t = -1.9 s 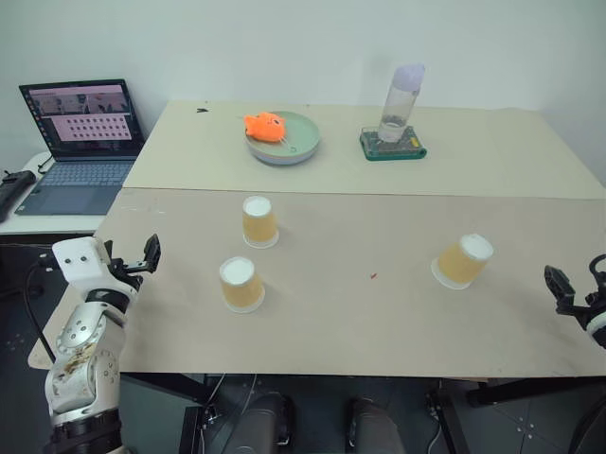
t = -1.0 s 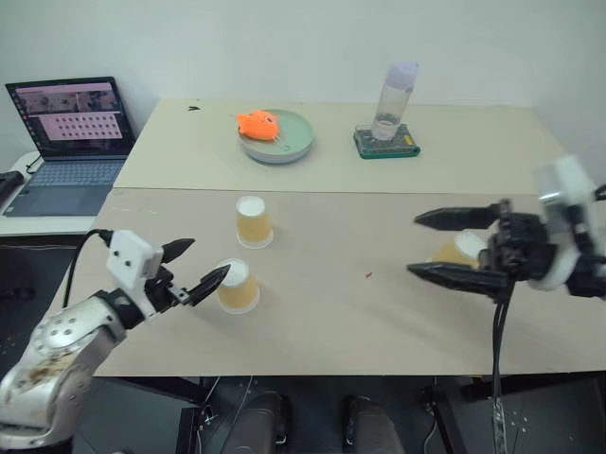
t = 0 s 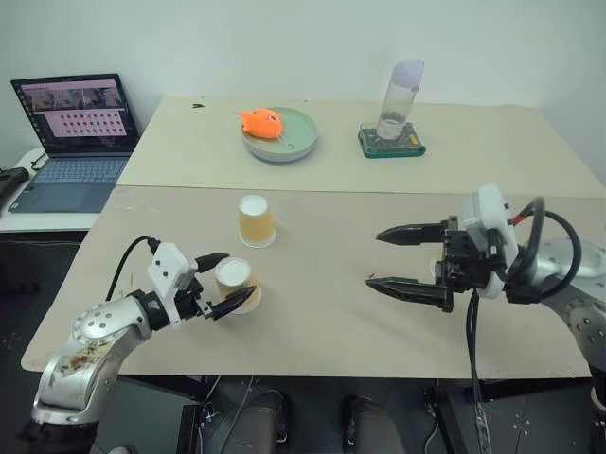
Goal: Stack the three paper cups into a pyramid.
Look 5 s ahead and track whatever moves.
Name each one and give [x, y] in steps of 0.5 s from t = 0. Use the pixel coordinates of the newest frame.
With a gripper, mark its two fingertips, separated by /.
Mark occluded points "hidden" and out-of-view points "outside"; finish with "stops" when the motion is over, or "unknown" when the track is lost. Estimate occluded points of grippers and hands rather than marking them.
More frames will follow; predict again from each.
yellow paper cup: [238, 286] [276, 272] [313, 258] [354, 253] [379, 252] [384, 253] stops
left gripper: [257, 286]/[230, 255] [295, 270]/[274, 241] [334, 254]/[319, 226] [375, 249]/[361, 220] [397, 249]/[383, 215] [353, 235]/[329, 207] [293, 218]/[255, 198] [272, 219]/[232, 209] [275, 214]/[237, 205] [283, 213]/[243, 203] [281, 207]/[249, 201]
right gripper: [365, 282]/[376, 237] [372, 272]/[387, 230] [378, 262]/[397, 222] [385, 254]/[409, 215] [389, 250]/[416, 212] [382, 250]/[408, 211] [372, 250]/[395, 212] [372, 250]/[393, 213] [374, 249]/[396, 211] stops

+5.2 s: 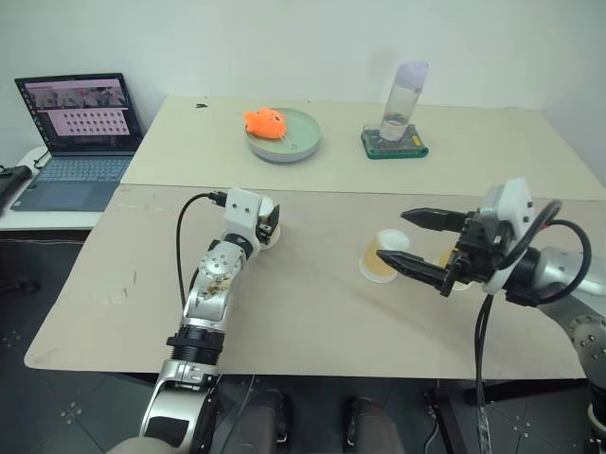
yellow paper cup: [262, 222] [280, 232] [310, 248] [333, 256] [339, 258] [341, 259] [330, 259] stops
left gripper: [278, 204]/[251, 200] [299, 218]/[276, 207] [333, 242]/[318, 220] [357, 255]/[344, 228] [364, 261]/[352, 230] [367, 263]/[358, 228] [346, 231]/[340, 193] [310, 236]/[305, 200] [305, 258]/[302, 223] [316, 273]/[312, 238] [325, 268]/[321, 233]
right gripper: [376, 252]/[400, 215] [385, 250]/[410, 215] [400, 248]/[428, 215] [409, 247]/[439, 215] [412, 247]/[443, 214] [414, 246]/[446, 214] [413, 246]/[445, 214] [413, 246]/[445, 214] [412, 246]/[444, 215] [411, 245]/[444, 212] [413, 243]/[447, 210]

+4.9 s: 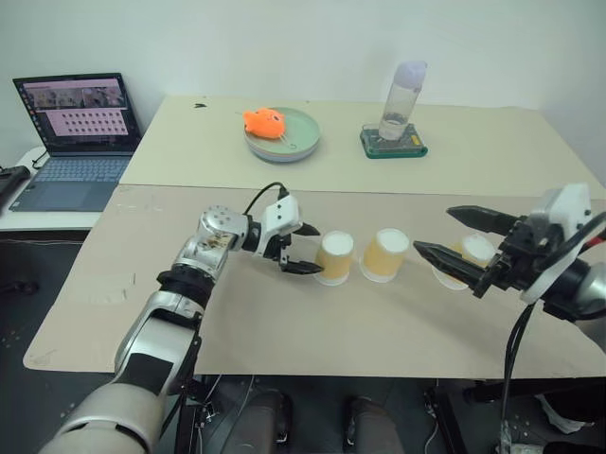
yellow paper cup: [464, 262] [464, 262] [464, 262] [459, 260] [458, 257] [460, 254] [461, 251] [458, 258] [458, 259] [453, 253] [452, 252]
left gripper: [324, 269]/[320, 234] [330, 265]/[327, 229] [305, 226]/[302, 187] [296, 219]/[293, 182] [296, 220]/[292, 184] [295, 220]/[291, 184] [294, 220]/[290, 184] stops
right gripper: [413, 243]/[446, 210] [416, 241]/[450, 208] [431, 253]/[465, 223] [463, 262]/[503, 246] [463, 251]/[504, 246] [467, 243]/[509, 239] [472, 235]/[513, 232] [489, 238]/[536, 233] [471, 275]/[515, 271] [455, 255]/[500, 253] [436, 245]/[480, 240]

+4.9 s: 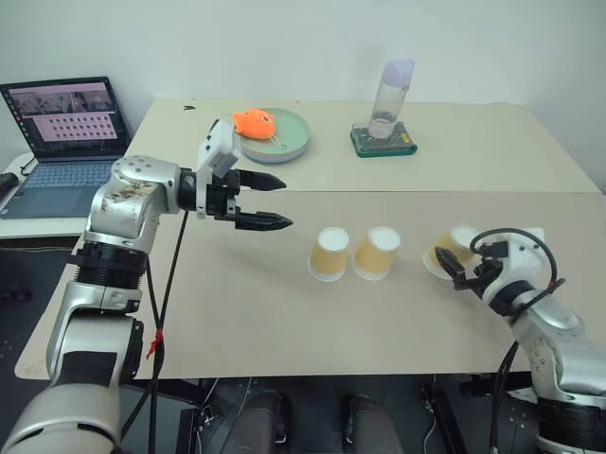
yellow paper cup: [452, 253] [454, 251] [470, 200] [450, 144] [395, 190] [364, 218] stops
left gripper: [293, 222]/[286, 186] [291, 222]/[285, 185] [291, 221]/[284, 184] [291, 223]/[283, 186] [291, 226]/[283, 189] [290, 227]/[281, 191] [287, 227]/[278, 190] [284, 221]/[273, 187] [272, 192]/[248, 168] [225, 187]/[187, 177] [164, 204]/[118, 207]
right gripper: [436, 247]/[481, 242] [440, 236]/[478, 231] [454, 182]/[492, 175] [431, 127]/[472, 108] [376, 182]/[405, 156] [345, 216]/[365, 184] [346, 223]/[371, 183] [365, 208]/[390, 174] [451, 146]/[491, 128] [479, 153]/[527, 145] [443, 219]/[490, 212]

